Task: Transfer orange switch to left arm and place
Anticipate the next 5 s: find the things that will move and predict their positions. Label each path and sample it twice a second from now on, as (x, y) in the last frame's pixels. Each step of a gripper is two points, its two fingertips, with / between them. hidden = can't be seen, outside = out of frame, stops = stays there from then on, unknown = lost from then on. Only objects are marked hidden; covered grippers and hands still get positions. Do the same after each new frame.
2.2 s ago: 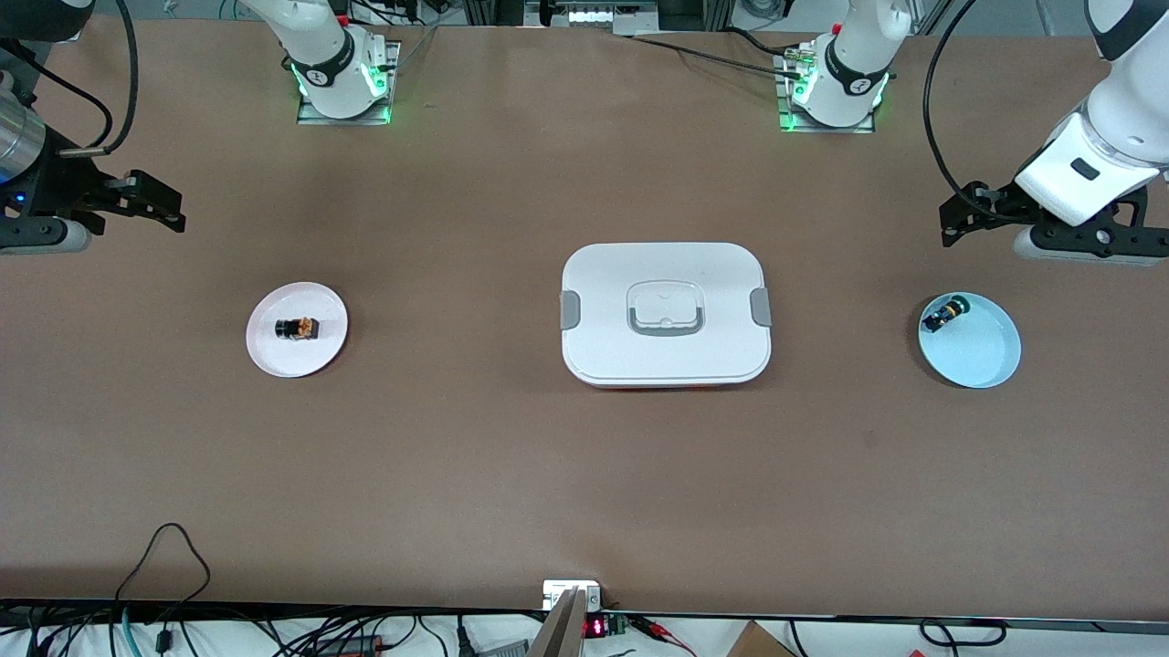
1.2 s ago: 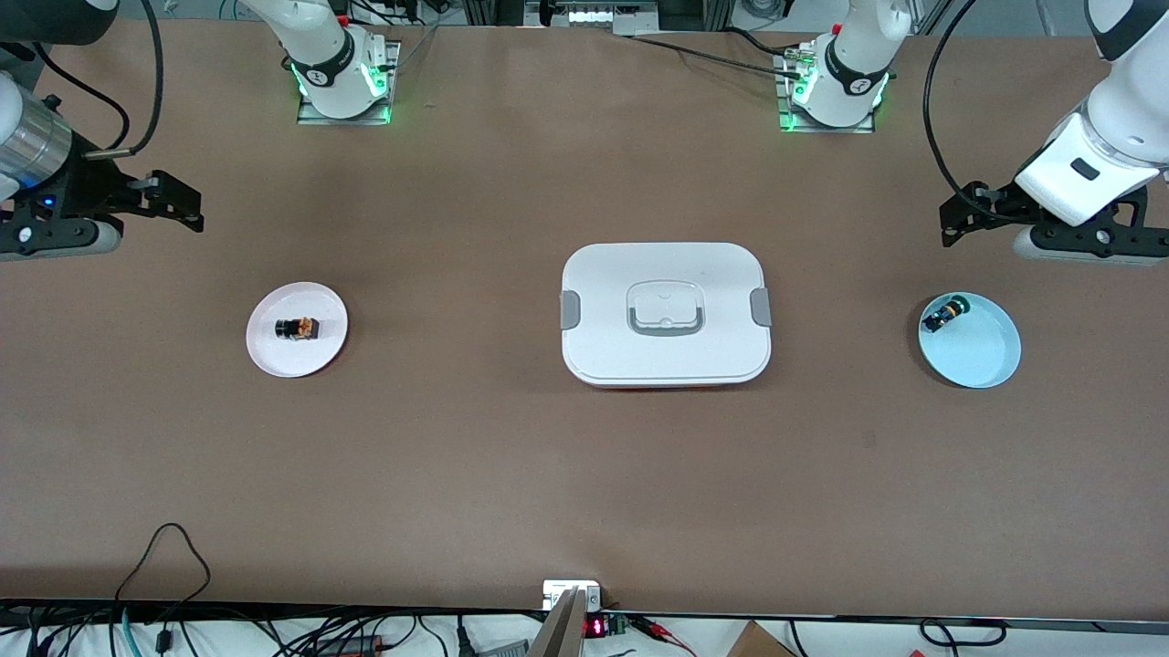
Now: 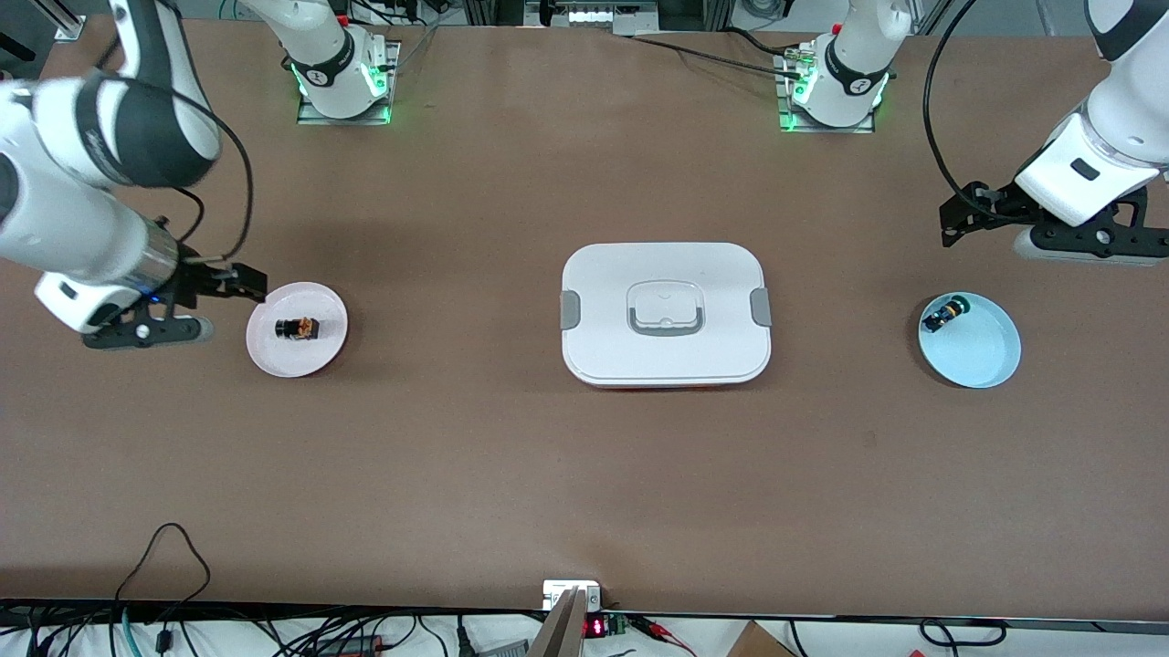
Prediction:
orange and black switch: (298, 328) (298, 328) (298, 328) (298, 328) (298, 328) (300, 327) (308, 322) (317, 318) (333, 312) (424, 279) (513, 245)
robot's left gripper: (947, 241)/(1021, 246) (947, 241)/(1021, 246) (947, 241)/(1021, 246) (947, 241)/(1021, 246) (947, 241)/(1021, 246) (947, 241)/(1021, 246) (947, 241)/(1021, 246) (946, 237)/(1019, 242) (931, 229)/(1000, 235) (862, 187)/(906, 198) (805, 190)/(818, 204)
robot's right gripper: (198, 302)/(261, 297) (234, 308)/(288, 306) (242, 333)/(292, 328) (261, 336)/(310, 330) (272, 335)/(320, 329) (280, 334)/(321, 328) (281, 333)/(317, 328) (302, 331)/(338, 319) (306, 343)/(340, 314) (397, 326)/(417, 281) (517, 275)/(526, 221)

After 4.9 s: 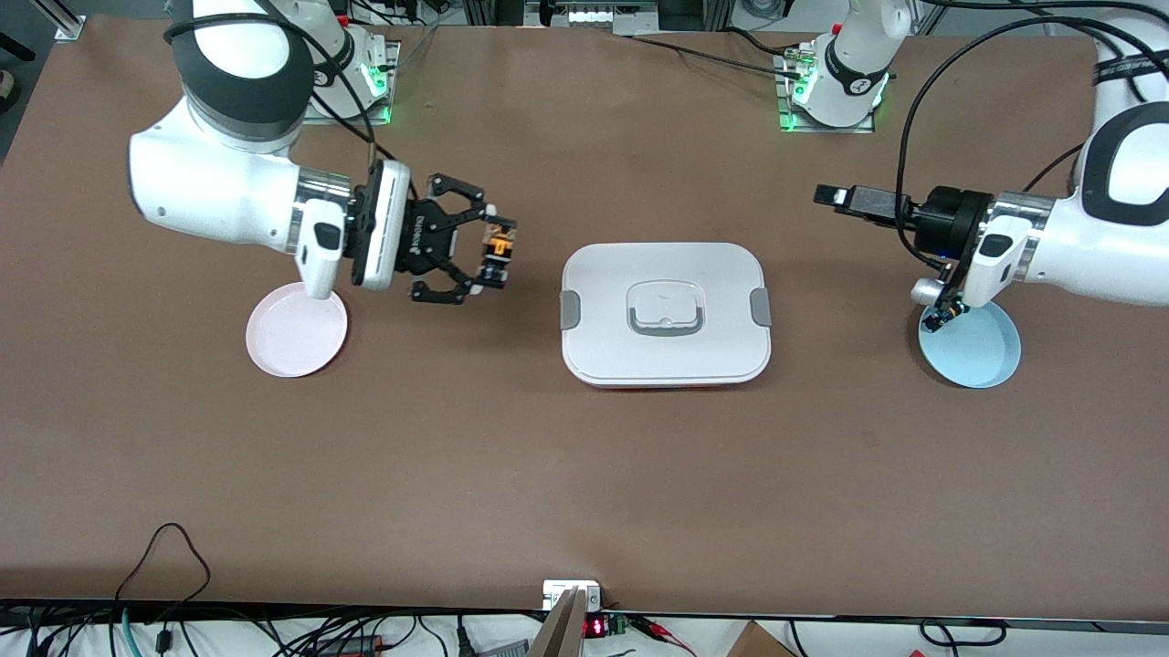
orange and black switch: (497, 252) (575, 220) (605, 213) (625, 203) (626, 203) (626, 204) (656, 207) (697, 212) (747, 217) (818, 223) hidden
robot's left gripper: (818, 193)/(836, 203) (731, 209)/(726, 228) (654, 207)/(653, 228) (594, 197)/(598, 213) (621, 187)/(623, 199) (627, 189)/(628, 196) (626, 188)/(628, 195) (642, 187)/(647, 196) (744, 208)/(758, 220) (838, 234)/(858, 251) (921, 298)/(933, 321)
robot's right gripper: (499, 282)/(510, 228) (595, 245)/(596, 188) (616, 242)/(616, 185) (642, 223)/(640, 167) (641, 225)/(640, 169) (640, 226)/(639, 169) (634, 236)/(634, 166) (624, 247)/(626, 171) (549, 280)/(557, 205) (476, 285)/(483, 212) (419, 286)/(439, 232)

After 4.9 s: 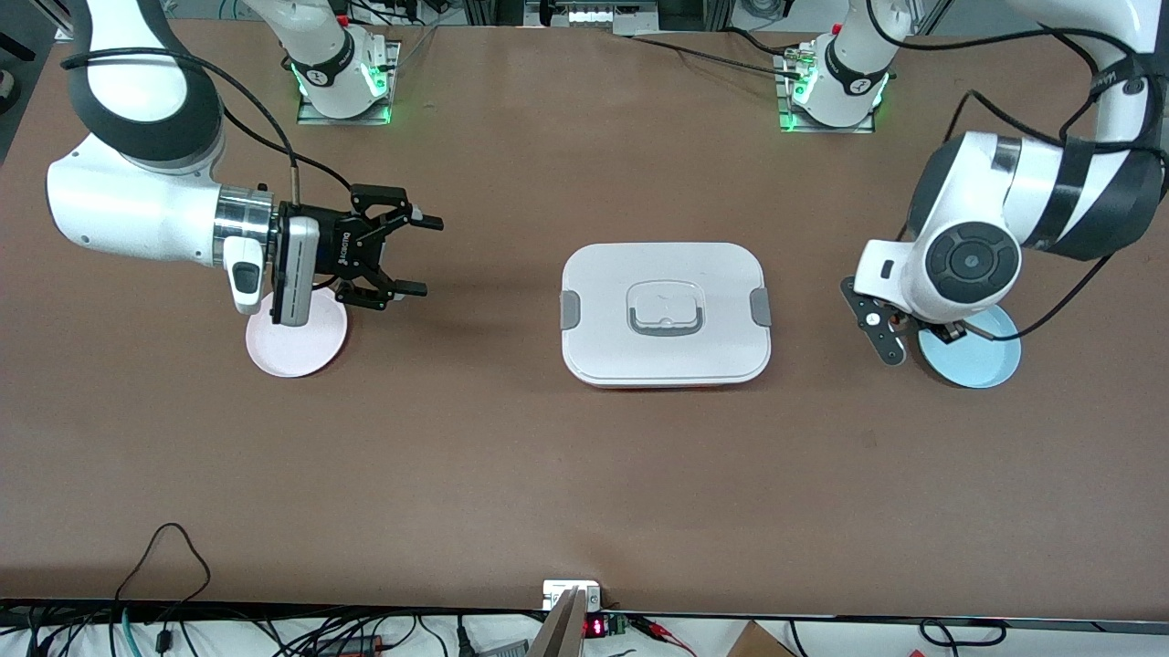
robot's left gripper: (911, 290)/(925, 312) (959, 322)/(965, 344) (984, 332)/(989, 352) (973, 340)/(977, 360) (978, 338)/(983, 360) (988, 318)/(996, 367) (992, 278)/(1008, 332) (948, 242)/(999, 283) (938, 261)/(1003, 288) (940, 271)/(1013, 270) (933, 248)/(1004, 247)
robot's right gripper: (426, 286)/(442, 227) (375, 277)/(413, 248) (275, 249)/(333, 239) (140, 251)/(209, 250) (134, 248)/(205, 250) (138, 256)/(207, 255) (130, 257)/(202, 252) (125, 249)/(198, 243) stops

